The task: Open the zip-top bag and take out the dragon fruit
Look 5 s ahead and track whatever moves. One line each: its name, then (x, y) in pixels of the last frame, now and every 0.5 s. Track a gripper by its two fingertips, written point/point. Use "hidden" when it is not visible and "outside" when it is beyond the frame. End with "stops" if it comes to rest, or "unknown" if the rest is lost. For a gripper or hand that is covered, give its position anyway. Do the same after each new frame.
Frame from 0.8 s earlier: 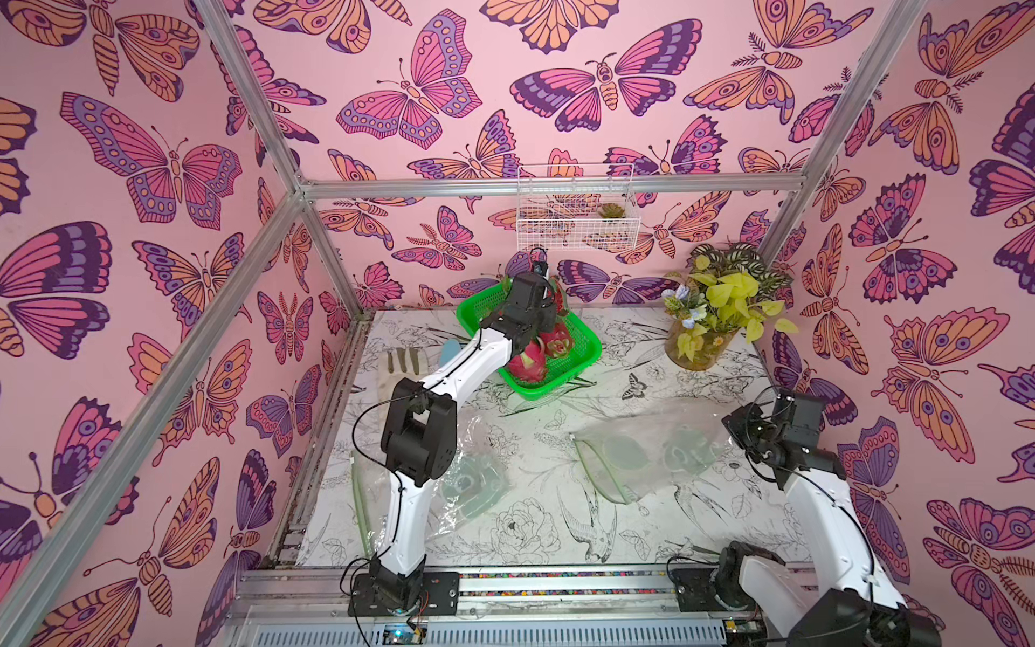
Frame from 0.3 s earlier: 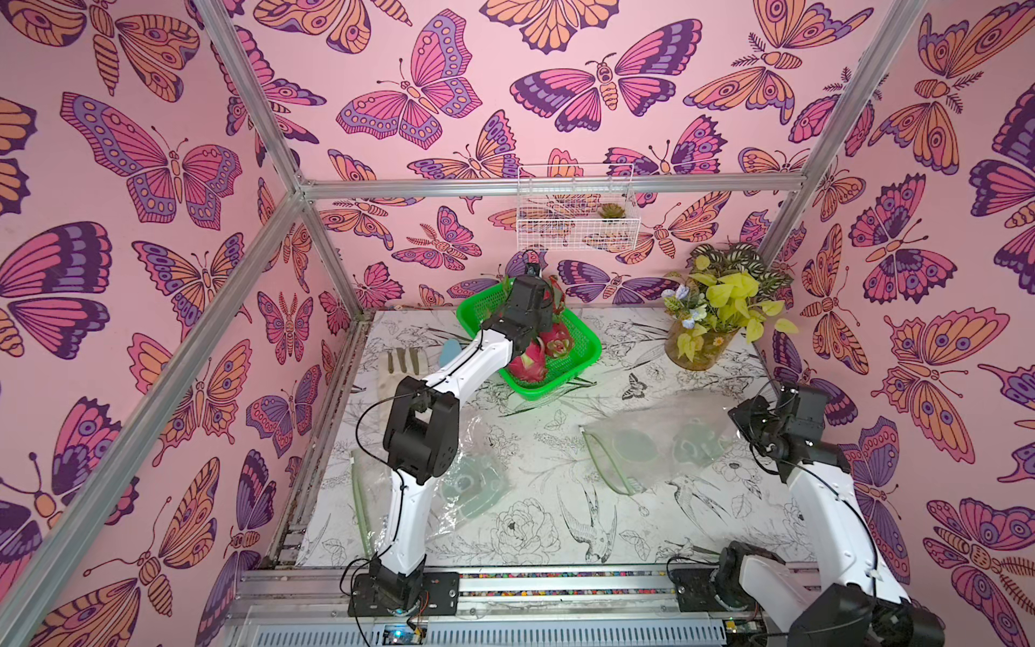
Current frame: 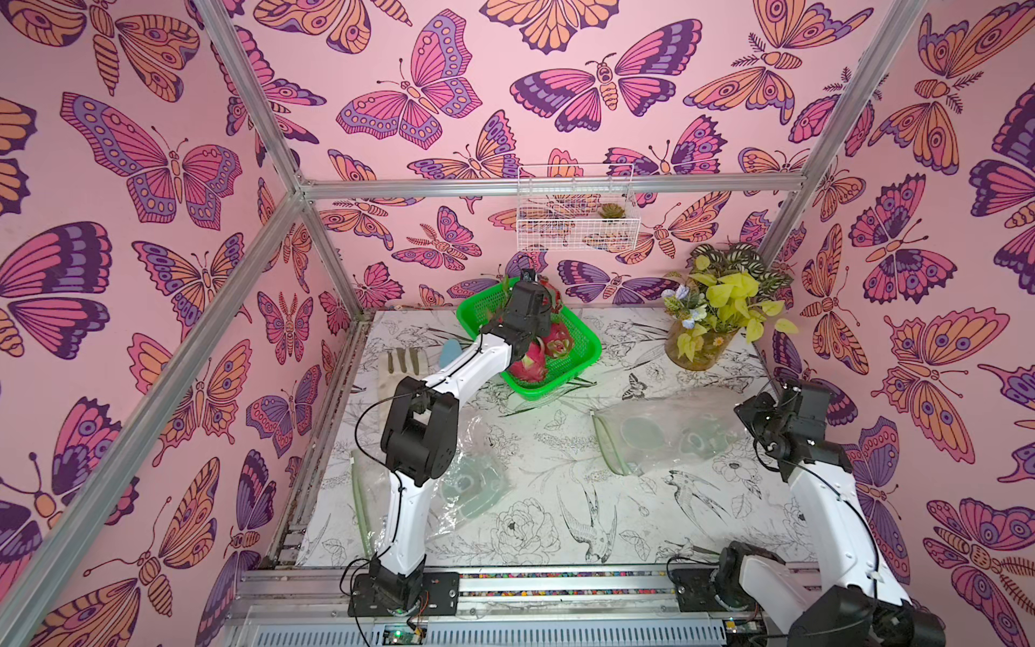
robot's left gripper: (535, 311)/(536, 311) (533, 309)/(543, 309) (535, 291)/(548, 292) (529, 305)/(545, 307) (483, 333)/(504, 335) (431, 375)/(469, 376) (395, 405)/(438, 400) (392, 406)/(433, 401) (401, 408)/(442, 406) (399, 395)/(438, 391) (399, 396)/(438, 392)
robot's right gripper: (749, 409)/(749, 409) (754, 406)/(754, 406) (759, 397)/(759, 397) (757, 398)/(764, 409) (741, 390)/(766, 412) (691, 387)/(726, 405) (676, 399)/(717, 404) (674, 396)/(715, 398) (670, 393)/(708, 395) stops

